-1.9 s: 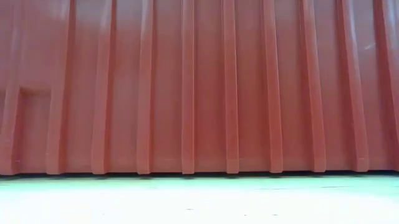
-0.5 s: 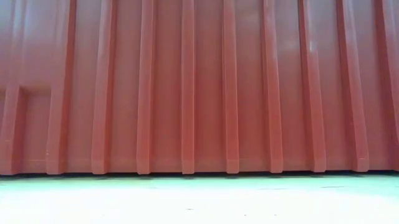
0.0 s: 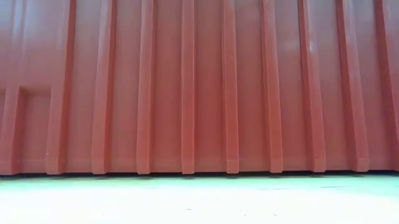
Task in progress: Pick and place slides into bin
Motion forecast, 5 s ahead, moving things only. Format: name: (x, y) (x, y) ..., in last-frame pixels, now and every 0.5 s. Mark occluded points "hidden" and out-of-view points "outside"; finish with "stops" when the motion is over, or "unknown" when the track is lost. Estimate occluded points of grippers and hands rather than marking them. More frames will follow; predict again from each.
red ribbed plastic bin: (188, 86) (188, 86) (188, 86) (188, 86) (188, 86) (188, 86) (188, 86) (188, 86) (204, 86) (227, 86) (227, 86)

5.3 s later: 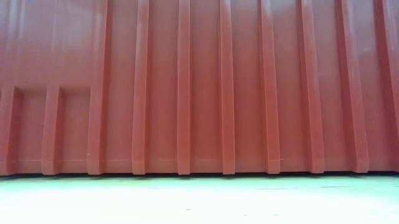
red ribbed plastic bin: (227, 86) (227, 86) (227, 86) (230, 86) (233, 86) stops

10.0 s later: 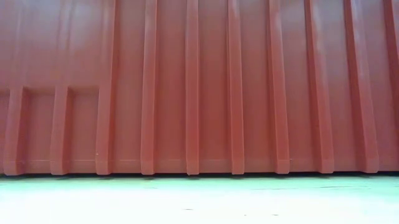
red ribbed plastic bin: (236, 86) (236, 86) (236, 86) (236, 86) (236, 86) (236, 86) (236, 86) (254, 86) (258, 86) stops

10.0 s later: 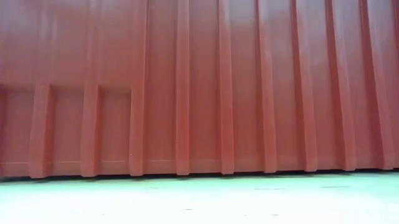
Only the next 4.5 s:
red ribbed plastic bin: (267, 86) (249, 85) (247, 86) (255, 86) stops

